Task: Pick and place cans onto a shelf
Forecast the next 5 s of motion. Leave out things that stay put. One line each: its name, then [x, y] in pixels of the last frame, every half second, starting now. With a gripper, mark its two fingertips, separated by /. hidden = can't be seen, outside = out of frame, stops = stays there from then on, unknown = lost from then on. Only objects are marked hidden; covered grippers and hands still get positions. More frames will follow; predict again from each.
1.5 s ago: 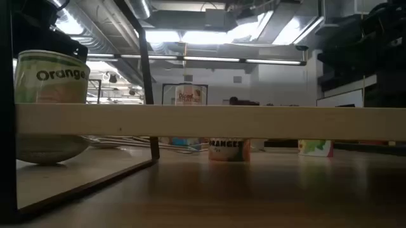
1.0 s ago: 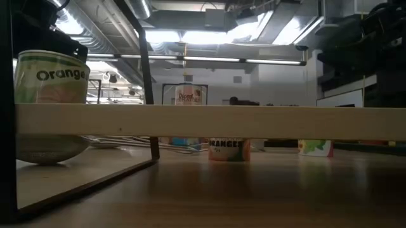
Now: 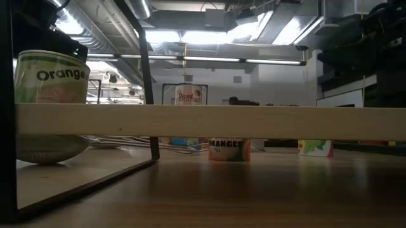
robot's left gripper: [75, 45]/[64, 41] [83, 48]/[73, 45] [87, 49]/[79, 46] [94, 12]/[87, 8] [99, 10]/outside outside [116, 31]/[112, 18] [56, 59]/[56, 47] [49, 79]/[50, 70] [51, 90]/[53, 82] [52, 89]/[53, 84]

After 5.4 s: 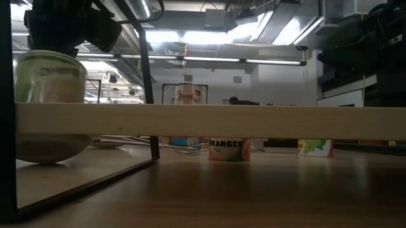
tall green orange can: [50, 99] [52, 89] [59, 72] [78, 62] [102, 71] [126, 80] [156, 73] [170, 95] [191, 119] [213, 136] [219, 137]
mandarin oranges can: [229, 141] [229, 141] [229, 141] [229, 141] [229, 141] [229, 141] [229, 141] [229, 141] [245, 141] [272, 142] [275, 142]
robot's left gripper: [52, 87]/[52, 87] [50, 82]/[50, 82] [74, 32]/[74, 32] [76, 38]/[76, 38] [99, 49]/[99, 49] [116, 58]/[116, 58] [144, 51]/[144, 51] [170, 27]/[170, 27] [172, 39]/[172, 39] [174, 40]/[174, 40] [175, 42]/[175, 42]
robot's right gripper: [319, 51]/[314, 54] [319, 51]/[314, 54] [319, 51]/[314, 54] [319, 50]/[314, 53] [321, 47]/[313, 54] [324, 27]/[313, 37] [322, 16]/[313, 27] [300, 4]/[293, 14] [278, 19]/[274, 28] [276, 26]/[271, 33] [270, 42]/[265, 48]

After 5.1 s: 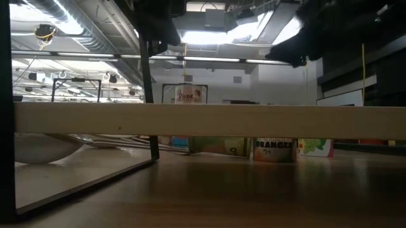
tall green orange can: [219, 137] [219, 137] [219, 137] [219, 137] [219, 137] [216, 136] [215, 136] [220, 128] [232, 92] [270, 42] [327, 3]
robot's right gripper: [265, 50]/[261, 56] [251, 93]/[245, 95] [250, 119]/[244, 119] [248, 125]/[241, 125] [243, 125]/[237, 124] [240, 139]/[236, 138] [236, 137]/[236, 137] [236, 136]/[236, 136] [241, 102]/[241, 102] [278, 55]/[278, 55] [346, 1]/[346, 1]

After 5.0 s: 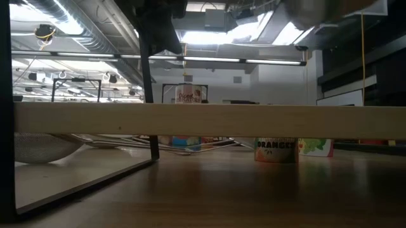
tall green orange can: [327, 3] [400, 56] [404, 81] [403, 82] [403, 79] [403, 75] stops
robot's left gripper: [177, 51]/[177, 51] [176, 49]/[176, 49] [176, 49]/[176, 49] [176, 49]/[176, 49] [176, 49]/[176, 49] [176, 49]/[176, 49] [176, 49]/[176, 49] [178, 49]/[178, 49] [157, 7]/[157, 7] [136, 43]/[136, 43] [135, 47]/[135, 47]
robot's right gripper: [346, 1]/[346, 1] outside outside outside outside outside [388, 12]/[382, 18] [318, 22]/[314, 28] [294, 43]/[286, 52] [287, 96]/[280, 100] [274, 109]/[267, 112]

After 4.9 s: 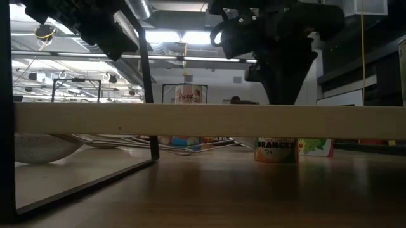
mandarin oranges can: [277, 142] [277, 142] [275, 142] [269, 141] [268, 132] [276, 95] hidden hidden hidden hidden hidden
robot's left gripper: [135, 47]/[135, 47] [135, 48]/[135, 48] [135, 48]/[135, 48] [135, 48]/[135, 48] [135, 48]/[135, 48] [135, 48]/[135, 48] [134, 49]/[134, 49] [130, 45]/[130, 45] [126, 42]/[126, 42] stops
robot's right gripper: [279, 110]/[272, 113] [267, 110]/[261, 112] [267, 111]/[262, 114] [267, 123]/[263, 124] [264, 122]/[264, 122] [285, 53]/[285, 53] outside outside outside outside outside

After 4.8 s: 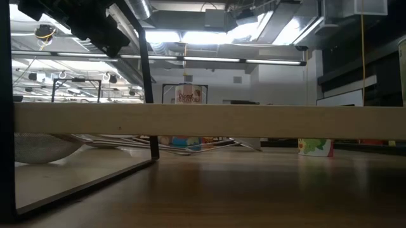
robot's left gripper: [126, 42]/[126, 42] [126, 42]/[126, 42] [126, 42]/[126, 42] [127, 42]/[127, 42] [136, 22]/[136, 22] outside outside [204, 37]/[204, 35] [194, 71]/[195, 71] [191, 76]/[192, 76] [190, 86]/[190, 87]
robot's right gripper: outside outside outside outside outside outside [299, 21]/[293, 26] [297, 41]/[291, 46] [300, 48]/[294, 52] stops

